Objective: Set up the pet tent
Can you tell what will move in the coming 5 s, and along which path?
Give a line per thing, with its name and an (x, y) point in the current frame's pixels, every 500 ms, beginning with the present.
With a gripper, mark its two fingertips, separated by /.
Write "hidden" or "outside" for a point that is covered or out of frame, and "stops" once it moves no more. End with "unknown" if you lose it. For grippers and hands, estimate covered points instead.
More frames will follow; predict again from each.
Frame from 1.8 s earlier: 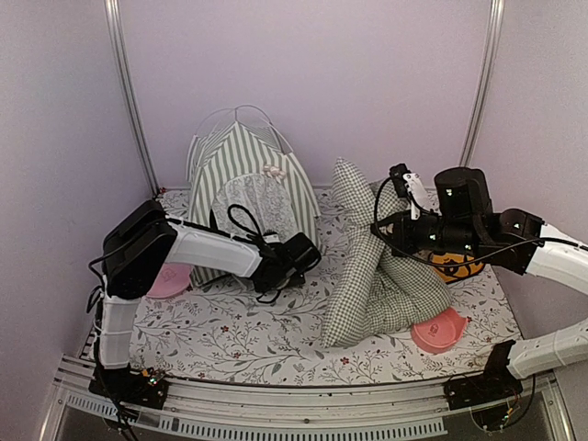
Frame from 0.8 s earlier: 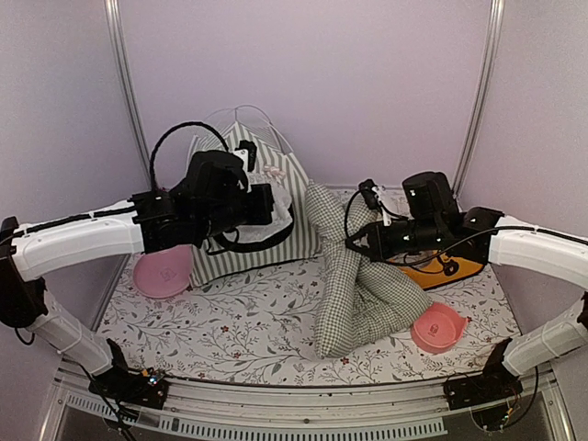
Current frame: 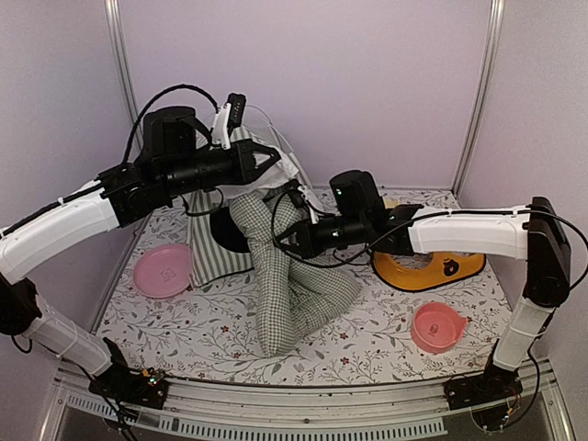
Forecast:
green striped pet tent: (252, 204) (253, 204) (255, 206) (257, 207) (258, 207) (258, 207) (257, 207) (254, 207) (252, 208) (256, 212) (264, 217)
green checked cushion: (288, 274) (284, 267) (283, 265) (283, 265) (283, 265) (283, 265) (282, 264) (284, 263) (291, 266) (298, 265) (307, 268)
robot's left gripper: (277, 154)/(278, 154) (275, 145)/(275, 144) (202, 154)/(203, 153) (194, 177)/(197, 177) (193, 188)/(207, 186) (199, 187)/(212, 184) (208, 188)/(217, 187) (225, 188)/(227, 188) (232, 200)/(233, 200) (244, 214)/(244, 214) (261, 209)/(260, 210)
robot's right gripper: (276, 243)/(276, 243) (268, 237)/(269, 237) (269, 238)/(270, 238) (270, 238)/(271, 238) (271, 239)/(271, 239) (271, 239)/(271, 239) (269, 236)/(270, 236) (270, 229)/(270, 229) (262, 244)/(263, 244) (258, 236)/(259, 236) (288, 217)/(289, 217)

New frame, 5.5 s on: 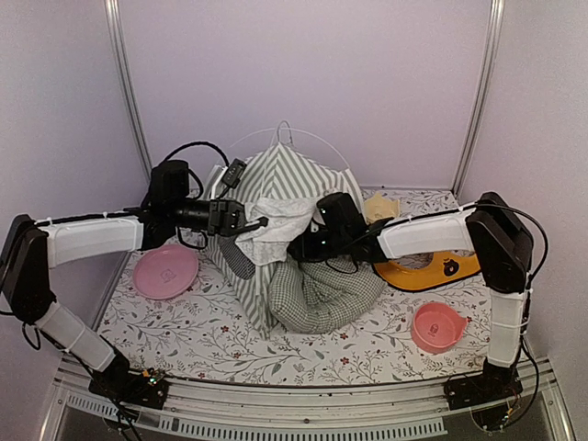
green checked cushion: (324, 278) (324, 274) (324, 274) (322, 272) (320, 267) (320, 258) (318, 256) (318, 256) (319, 256) (319, 256) (315, 252)
robot's left gripper: (266, 222)/(266, 222) (255, 210)/(255, 210) (253, 211)/(253, 211) (253, 213)/(253, 213) (260, 216)/(260, 216) (263, 215)/(263, 215) (258, 214)/(259, 213) (256, 213)/(257, 213) (258, 215)/(259, 215) (258, 217)/(259, 217) (265, 223)/(265, 223)
robot's right gripper: (283, 247)/(298, 246) (287, 251)/(310, 247) (303, 238)/(333, 234) (334, 255)/(361, 250) (322, 238)/(322, 238) (314, 222)/(316, 222) (308, 211)/(337, 213) (347, 232)/(379, 234) (312, 287)/(339, 281) (292, 303)/(313, 293) (297, 242)/(298, 242)

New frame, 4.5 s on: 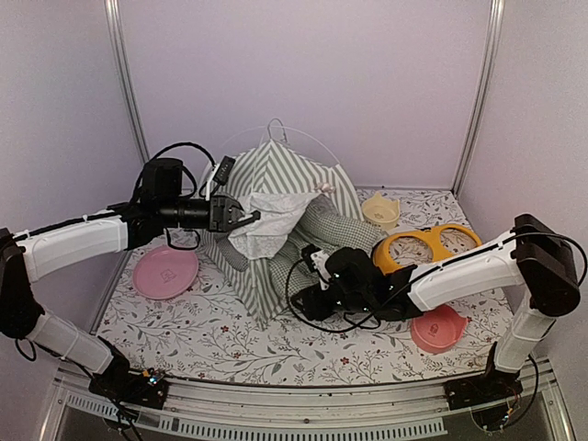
green striped pet tent: (277, 225) (277, 226) (274, 226) (273, 228) (272, 229) (272, 229) (263, 234) (257, 238) (260, 239) stops
green checked cushion: (319, 255) (315, 252) (310, 247) (310, 248) (311, 248) (308, 248) (293, 252) (284, 254) stops
pink plate: (165, 271) (165, 271) (165, 271) (165, 271) (165, 271) (165, 271) (158, 280) (152, 288) stops
robot's left gripper: (258, 217)/(259, 217) (265, 224)/(266, 224) (254, 216)/(255, 216) (248, 219)/(249, 219) (248, 219)/(249, 219) (251, 221)/(251, 221) (268, 221)/(267, 221) (266, 223)/(265, 223) stops
robot's right gripper: (294, 299)/(311, 291) (293, 241)/(294, 241) (270, 275)/(271, 275) (282, 258)/(302, 255) (348, 251)/(374, 253) (346, 253)/(363, 256) (299, 223)/(300, 223) (319, 238)/(323, 238) (318, 240)/(344, 240) (313, 246)/(331, 243) (303, 236)/(322, 227)

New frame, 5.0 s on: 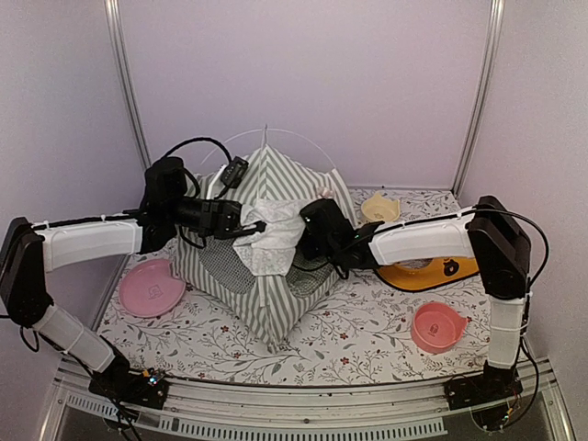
green striped pet tent: (264, 240) (268, 238) (272, 235) (274, 232) (289, 225) (289, 215) (282, 206) (275, 196) stops
green checked cushion: (288, 255) (290, 255) (292, 255) (294, 250) (304, 241) (300, 231) (289, 222) (279, 212) stops
pink plate: (152, 288) (160, 284) (168, 280) stops
robot's left gripper: (265, 226)/(263, 227) (267, 223)/(266, 223) (268, 226)/(267, 227) (270, 220)/(270, 221) (292, 216)/(292, 216) (264, 205)/(265, 206) (256, 196)/(257, 196) (232, 172)/(235, 172) (223, 175)/(230, 176) (223, 181)/(225, 182) (236, 226)/(241, 230)
robot's right gripper: (304, 235)/(323, 226) (306, 258)/(330, 249) (286, 253)/(305, 246) (285, 290)/(289, 288) (269, 290)/(274, 288) (269, 273)/(284, 271) (279, 245)/(297, 241) (296, 213)/(316, 212) (301, 219)/(322, 217) (302, 221)/(324, 219) (306, 224)/(330, 223)

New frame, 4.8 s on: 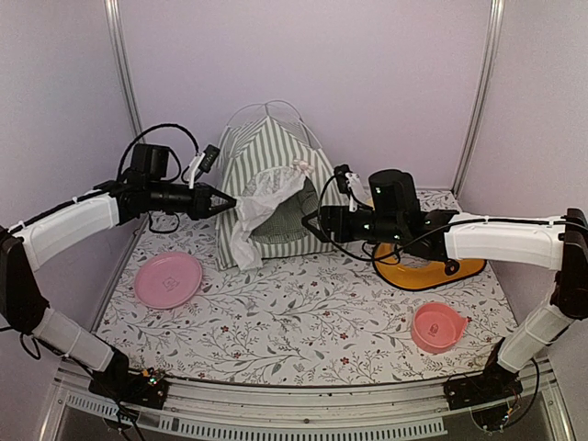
green striped pet tent: (275, 196) (275, 196) (272, 194) (267, 190) (263, 187) stops
yellow double bowl holder: (429, 258) (429, 258) (429, 258) (429, 258) (429, 258) (429, 258) (429, 258) (413, 266) (394, 275) (374, 284) (356, 293)
robot's left gripper: (234, 202)/(235, 203) (225, 229)/(233, 232) (227, 252)/(235, 250) (226, 245)/(233, 241) (200, 216)/(208, 211) (190, 218)/(203, 209) (196, 215)/(213, 208) (197, 214)/(214, 207) (197, 217)/(215, 210) (202, 219)/(219, 212) (207, 223)/(224, 217)
robot's right gripper: (303, 222)/(326, 220) (306, 231)/(330, 229) (307, 255)/(330, 255) (332, 245)/(356, 247) (352, 235)/(383, 239) (380, 234)/(411, 240) (383, 256)/(414, 258) (360, 266)/(389, 269) (304, 278)/(335, 279) (338, 252)/(370, 254) (361, 269)/(391, 272)

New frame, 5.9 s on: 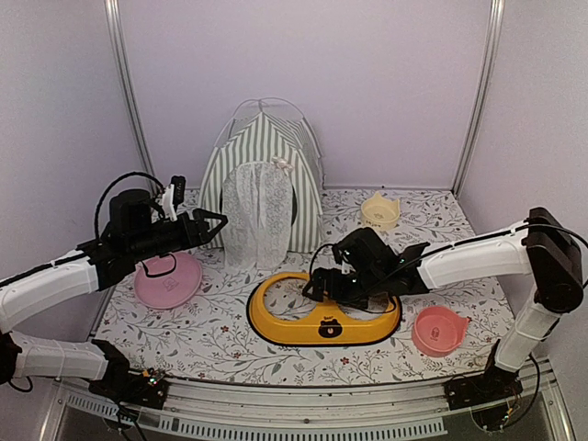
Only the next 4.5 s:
cream pet bowl: (379, 211) (379, 211) (379, 211) (379, 211) (379, 211) (379, 212) (382, 217) (388, 227) (383, 240) (363, 274)
robot's left gripper: (209, 226)/(227, 220) (210, 220)/(227, 214) (214, 224)/(232, 218) (215, 222)/(234, 218) (216, 219)/(235, 215) (215, 216)/(234, 212) (215, 215)/(234, 211) (215, 214)/(234, 210) (217, 216)/(236, 213) (219, 218)/(238, 215)
robot's right gripper: (304, 294)/(336, 301) (313, 278)/(346, 284) (365, 226)/(396, 235) (391, 202)/(414, 211) (389, 208)/(407, 216) (392, 217)/(403, 222) (399, 221)/(401, 222) (406, 230)/(407, 231) (401, 232)/(403, 233) (382, 279)/(384, 280)

